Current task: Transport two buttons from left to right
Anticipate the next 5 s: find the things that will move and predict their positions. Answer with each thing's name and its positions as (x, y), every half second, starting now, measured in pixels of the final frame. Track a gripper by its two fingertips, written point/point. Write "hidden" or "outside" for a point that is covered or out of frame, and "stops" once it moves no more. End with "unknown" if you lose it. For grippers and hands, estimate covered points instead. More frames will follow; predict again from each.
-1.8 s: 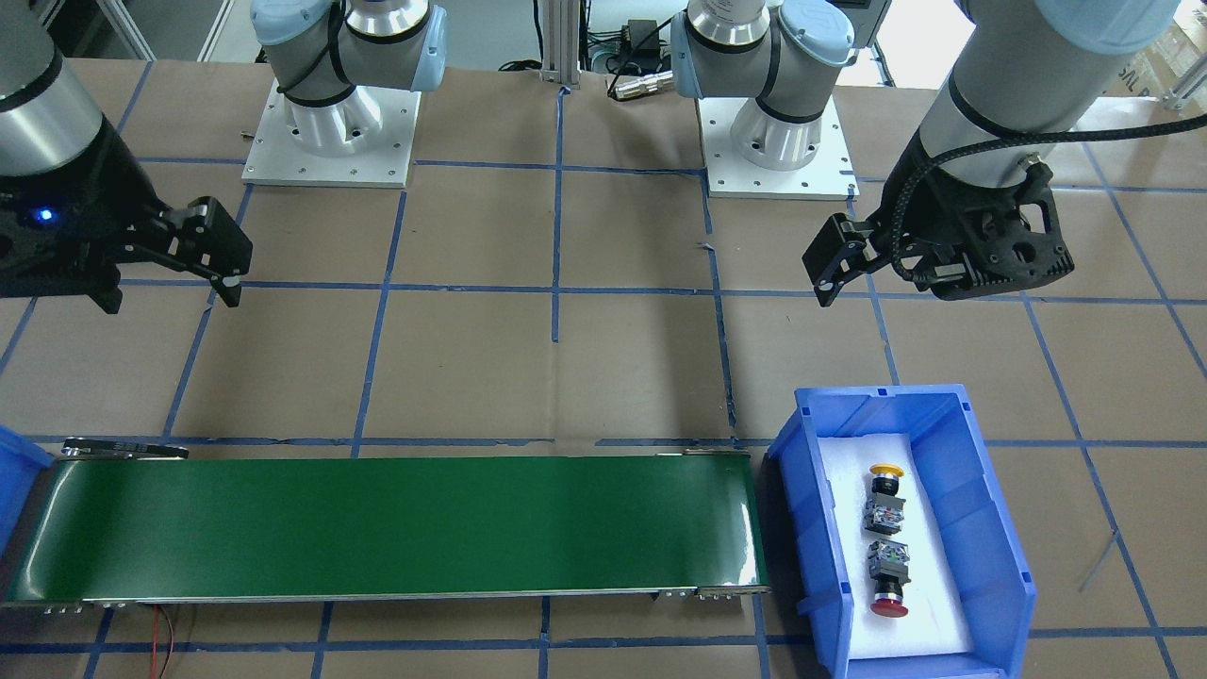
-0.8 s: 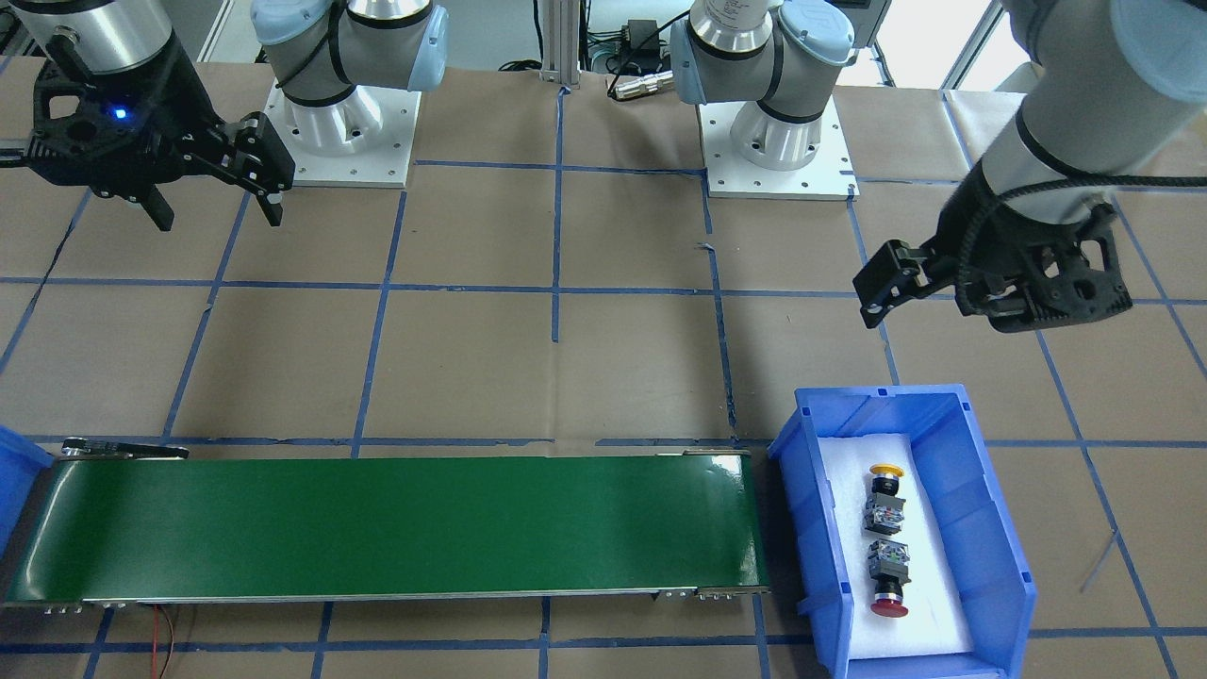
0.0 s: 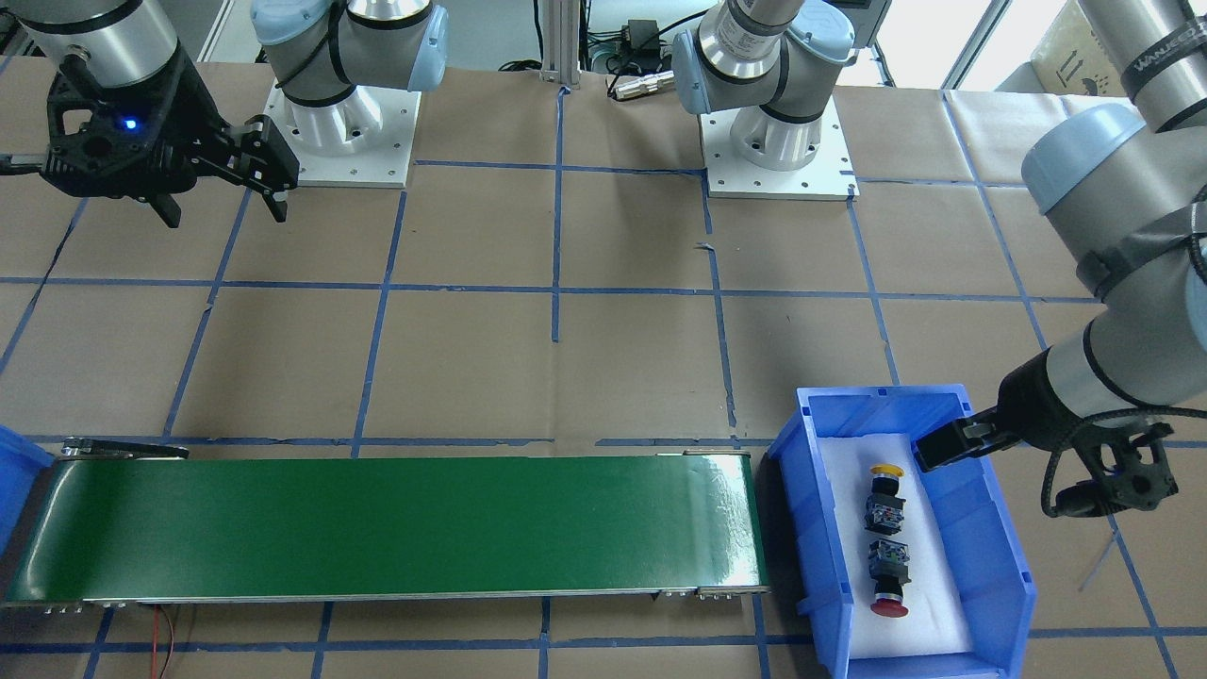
red-capped push button: (888, 577) (888, 577) (888, 577) (888, 577) (888, 577) (888, 577) (887, 577) (885, 577) (872, 559) (852, 528) (831, 497)
robot's left gripper: (994, 441)/(923, 461) (980, 513)/(906, 529) (974, 535)/(897, 540) (953, 542)/(882, 543) (922, 535)/(859, 535) (915, 540)/(855, 540) (911, 547)/(851, 546) (907, 551)/(850, 551) (901, 557)/(870, 558) (935, 523)/(901, 525) (884, 451)/(846, 455)

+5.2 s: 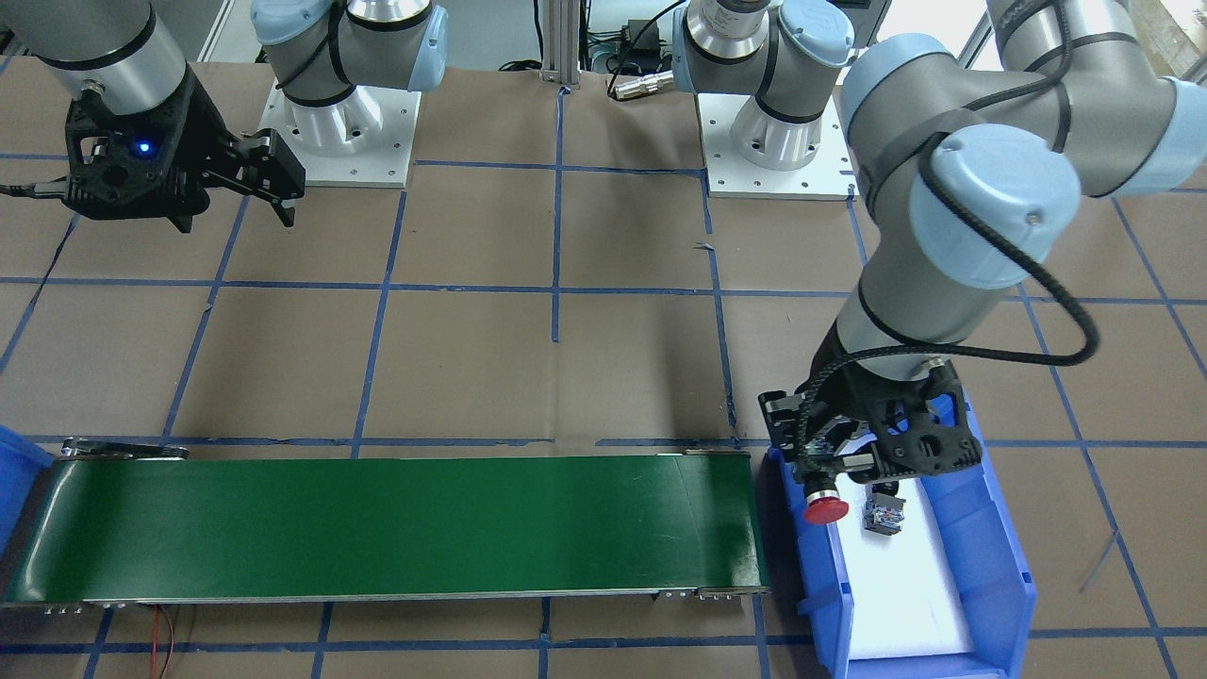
red-capped push button: (822, 483) (724, 527) (686, 532) (653, 532) (639, 530) (626, 530) (613, 530) (600, 530) (588, 530) (576, 530) (565, 531)
robot's left gripper: (825, 448)/(787, 453) (734, 494)/(698, 499) (685, 504)/(651, 509) (697, 494)/(632, 503) (792, 476)/(710, 490) (962, 461)/(878, 473) (1001, 484)/(923, 487) (953, 482)/(886, 487) (931, 486)/(868, 489) (921, 498)/(861, 498) (918, 513)/(858, 511)

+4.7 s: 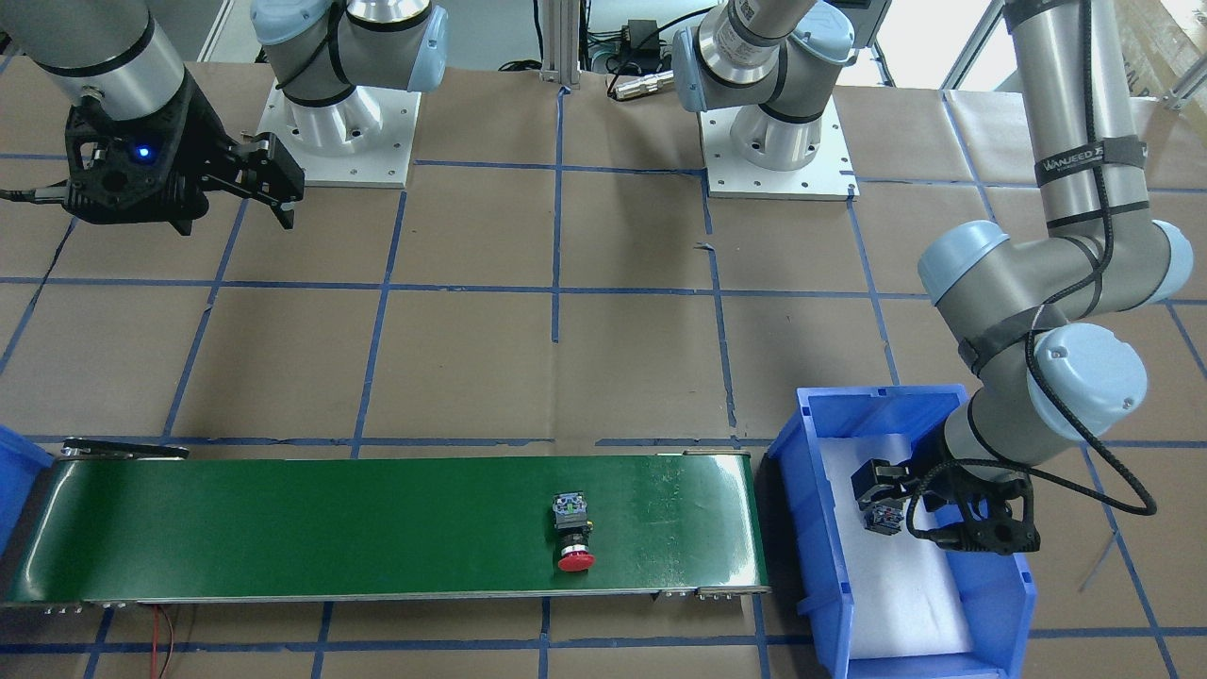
red-capped push button: (571, 530) (562, 531) (550, 532) (536, 532) (523, 532) (510, 532) (499, 532) (488, 532) (476, 533) (465, 534) (452, 534)
yellow-capped push button: (884, 500) (884, 500) (881, 499) (877, 498) (885, 496) (897, 493) (878, 468) (860, 444) (808, 455) (733, 490) (711, 504)
robot's left gripper: (921, 503)/(861, 502) (915, 514)/(856, 513) (909, 512)/(851, 510) (903, 510)/(851, 509) (898, 516)/(866, 515) (918, 507)/(885, 507) (947, 459)/(912, 460) (911, 444)/(871, 448) (811, 453)/(772, 459) (752, 501)/(714, 508) (732, 532)/(696, 539)
robot's right gripper: (288, 225)/(194, 230) (288, 224)/(195, 230) (288, 223)/(194, 229) (288, 223)/(194, 229) (288, 224)/(194, 229) (288, 224)/(194, 229) (289, 224)/(196, 230) (287, 225)/(193, 231) (291, 269)/(199, 275) (352, 380)/(265, 386) (428, 457)/(346, 466)

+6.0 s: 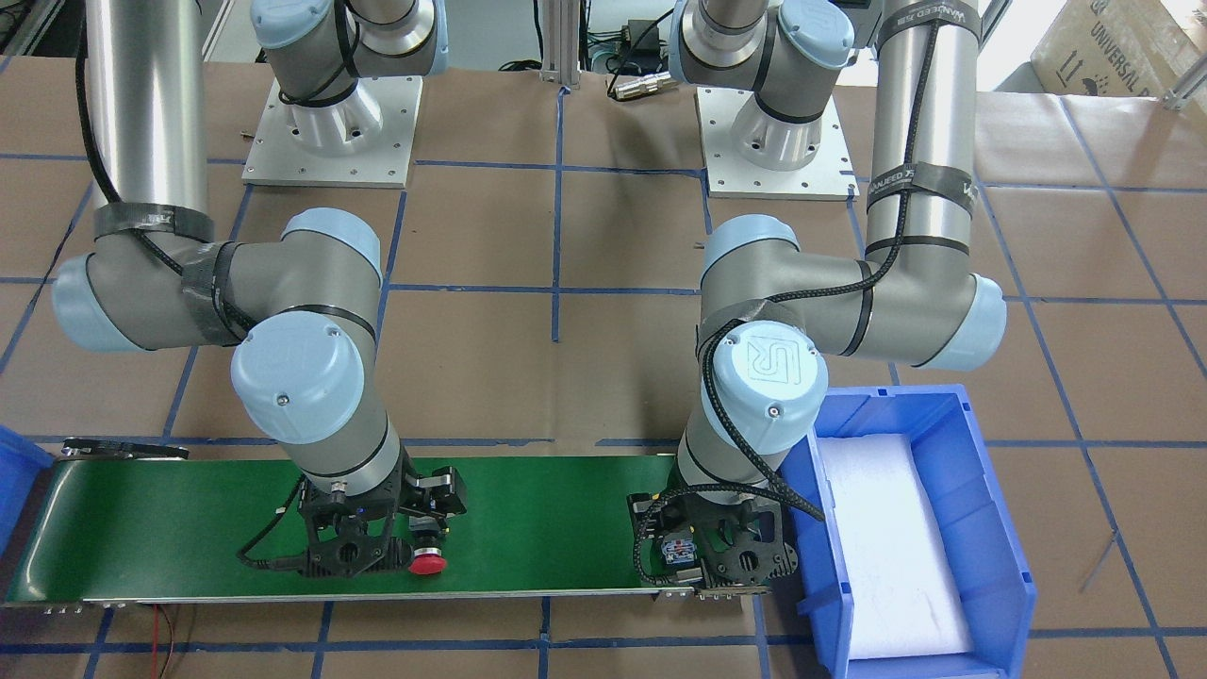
red-capped push button: (426, 536) (414, 536) (332, 523) (243, 510) hidden hidden hidden hidden hidden hidden hidden
yellow-capped push button: (673, 530) (660, 528) (648, 528) (638, 528) (625, 529) (612, 530) (601, 530) (589, 530) (578, 530) (567, 530) (553, 530)
robot's left gripper: (708, 528)/(661, 537) (745, 527)/(664, 542) (808, 484)/(722, 500) (872, 381)/(780, 396) (931, 303)/(836, 323) (956, 276)/(866, 299) (938, 276)/(849, 296) (938, 284)/(843, 290) (904, 285)/(811, 283) (910, 278)/(816, 277) (911, 257)/(818, 257)
robot's right gripper: (442, 520)/(364, 528) (444, 530)/(373, 538) (416, 534)/(381, 539) (282, 509)/(243, 517) (77, 472)/(34, 484) outside outside outside outside outside outside

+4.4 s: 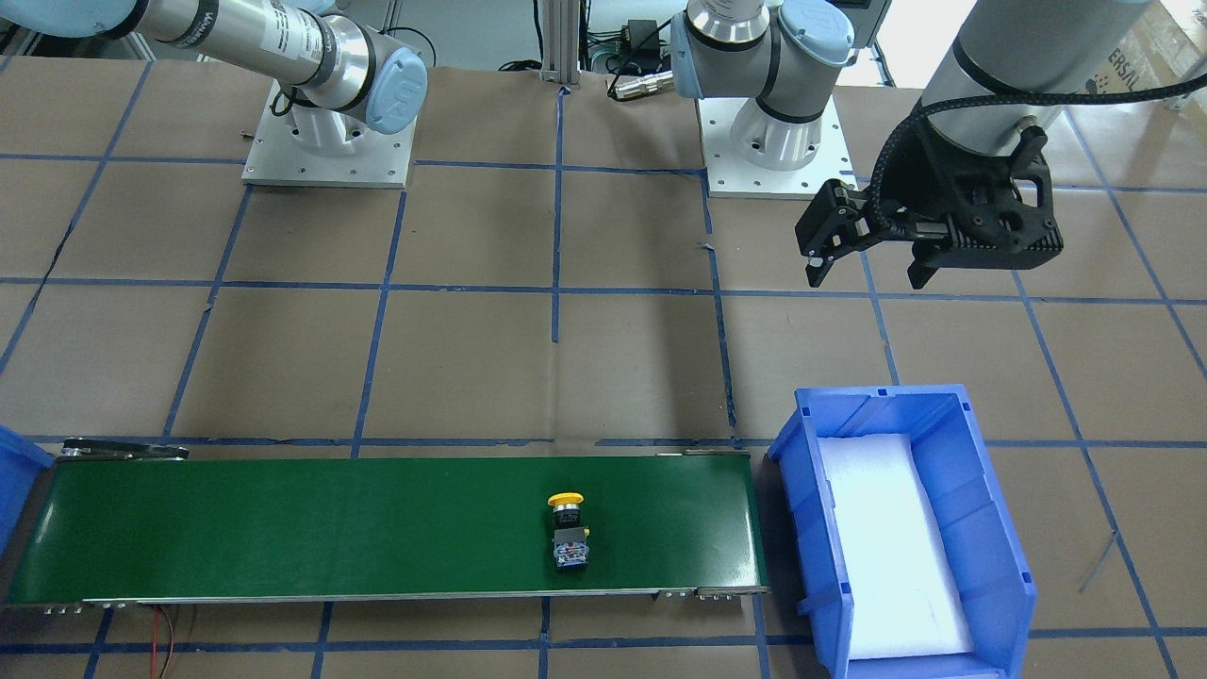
yellow-capped push button: (570, 530) (556, 530) (543, 530) (530, 531) (518, 532) (506, 532) (493, 532) (481, 532) (468, 532) (456, 532) (443, 532)
robot's left gripper: (906, 282)/(813, 280) (913, 262)/(820, 261) (925, 253)/(831, 257) (936, 260)/(841, 265) stops
robot's right gripper: outside outside outside outside outside (116, 576)/(30, 601) (308, 570)/(234, 585) (414, 550)/(345, 563) (454, 540)/(389, 554) (471, 530)/(409, 542) (469, 532)/(408, 543)

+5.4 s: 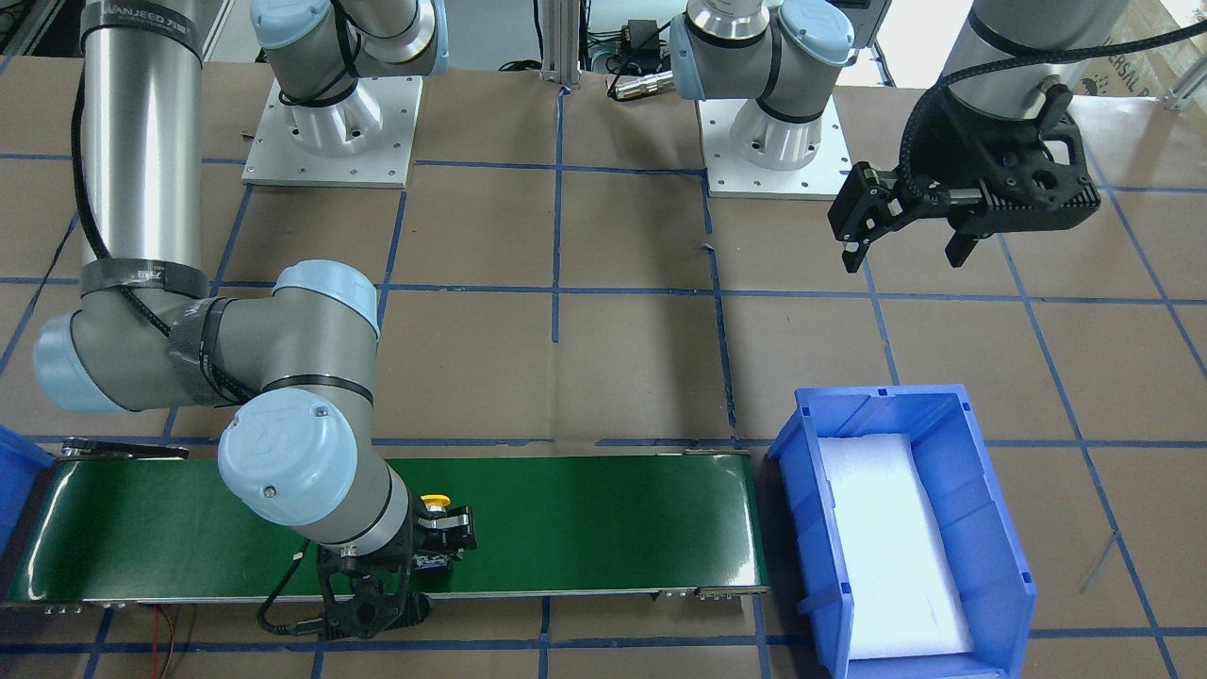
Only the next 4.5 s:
yellow-capped push button: (434, 532) (422, 532) (271, 526) (104, 520) (9, 517) hidden hidden hidden hidden hidden
robot's right gripper: (459, 550)/(399, 561) (449, 564)/(398, 573) (386, 569)/(349, 577) (173, 567)/(130, 581) outside outside outside outside outside outside

